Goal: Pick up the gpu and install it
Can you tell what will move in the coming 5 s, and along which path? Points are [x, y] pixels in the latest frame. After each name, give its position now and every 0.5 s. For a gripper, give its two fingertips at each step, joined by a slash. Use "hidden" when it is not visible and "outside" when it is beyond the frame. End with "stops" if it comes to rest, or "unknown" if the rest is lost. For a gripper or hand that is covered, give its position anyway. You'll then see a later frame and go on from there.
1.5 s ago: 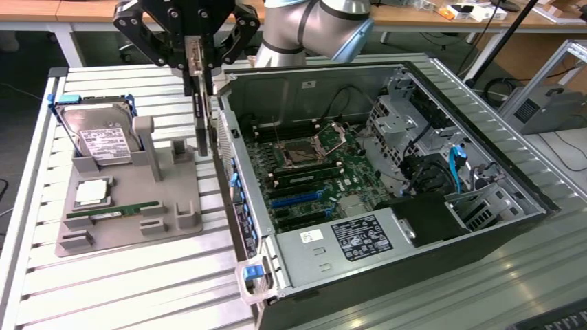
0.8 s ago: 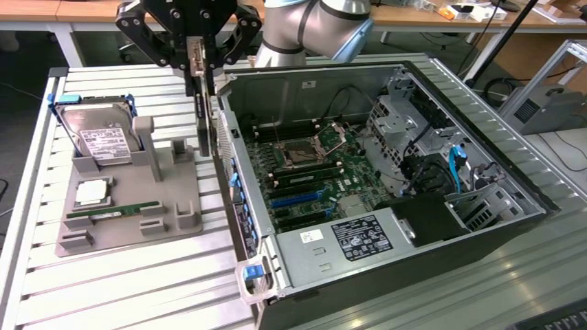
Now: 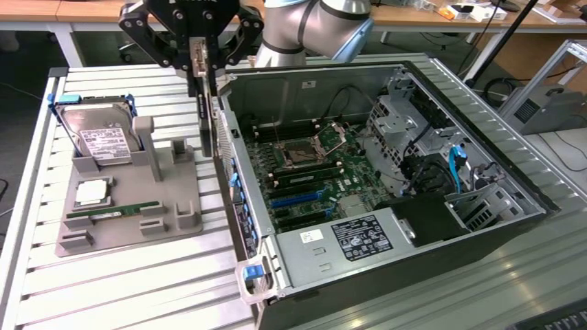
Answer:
graphics card: [205, 105] [207, 105] [208, 105] [209, 106] [211, 106] [213, 107] [214, 108] stops
gripper: [210, 91]/[195, 91] [211, 91]/[196, 92] [212, 92]/[197, 92] [214, 93]/[199, 93] [215, 93]/[200, 94] [217, 94]/[202, 95] [219, 95]/[204, 95] stops

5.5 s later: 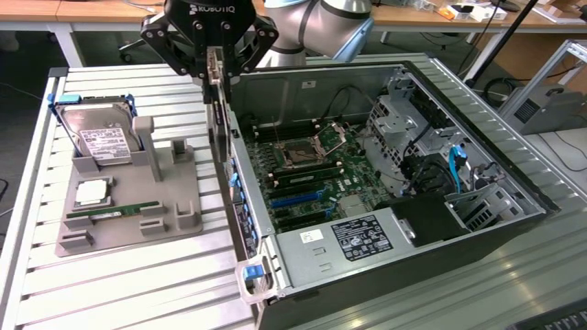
graphics card: [219, 110] [220, 110] [221, 111] [222, 111] [223, 112] [223, 112] [224, 112] [225, 113] [227, 114] [232, 114] [238, 114]
gripper: [224, 98]/[210, 98] [225, 98]/[211, 99] [226, 99]/[212, 100] [227, 99]/[213, 100] [227, 100]/[213, 101] [228, 100]/[214, 101] [229, 101]/[215, 102] [230, 102]/[216, 103] [232, 103]/[218, 104] [237, 103]/[223, 103] [243, 102]/[229, 103]

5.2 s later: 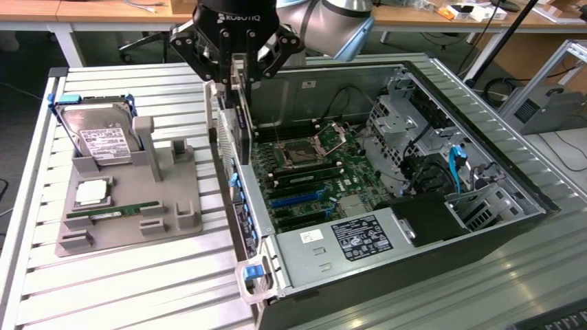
graphics card: [240, 115] [243, 115] [245, 115] [248, 115] [250, 115] [251, 115] [252, 116] [253, 116] stops
gripper: [244, 102]/[231, 103] [247, 103]/[233, 103] [249, 103]/[236, 104] [250, 103]/[237, 104] [252, 103]/[238, 104] [253, 103]/[239, 104] [254, 104]/[241, 104] [255, 104]/[242, 105] stops

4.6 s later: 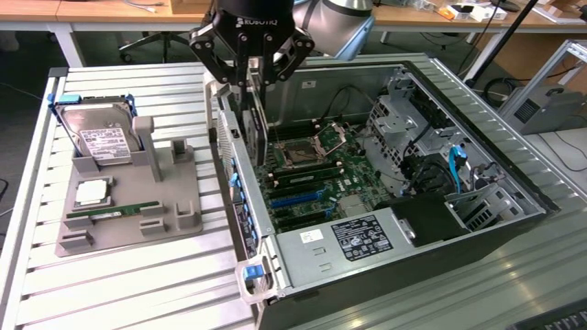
graphics card: [257, 117] [258, 117] [260, 118] [261, 118] [263, 119] [264, 119] [265, 120] [266, 120] [268, 121] stops
gripper: [257, 104]/[244, 105] [259, 105]/[246, 106] [261, 105]/[248, 106] [262, 106]/[249, 107] [264, 107]/[251, 107] [265, 107]/[252, 108] [266, 108]/[253, 109] [268, 108]/[255, 109] [269, 109]/[256, 110] [271, 110]/[259, 110] [274, 110]/[261, 111]

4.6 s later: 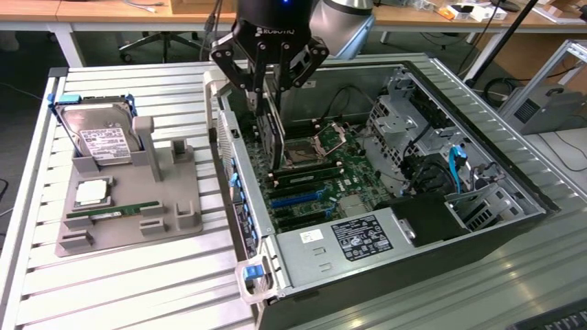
graphics card: [271, 122] [273, 122] [275, 123] [278, 124] [281, 124] [284, 124] [286, 125] [288, 125] [289, 124] stops
gripper: [272, 110]/[259, 111] [274, 110]/[262, 111] [277, 111]/[264, 112] [280, 111]/[268, 112] [282, 112]/[270, 113] [285, 112]/[272, 113] [287, 113]/[275, 114] [289, 113]/[277, 114] stops

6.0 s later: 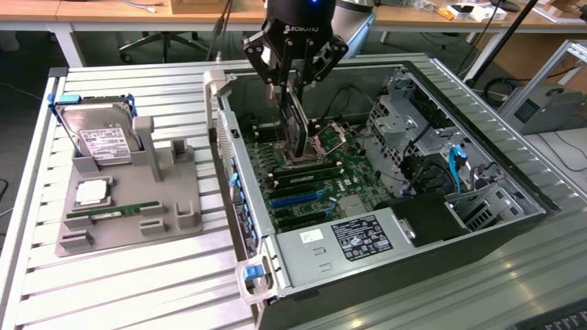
graphics card: [293, 115] [297, 115] [302, 115] [305, 115] [308, 115] [310, 115] [313, 115] [315, 116] [317, 116] stops
gripper: [292, 103]/[281, 104] [297, 103]/[285, 104] [300, 103]/[289, 104] [303, 104]/[292, 104] [307, 104]/[296, 105] [308, 104]/[297, 105] [312, 105]/[301, 106] [314, 105]/[303, 106] [316, 105]/[305, 106] stops

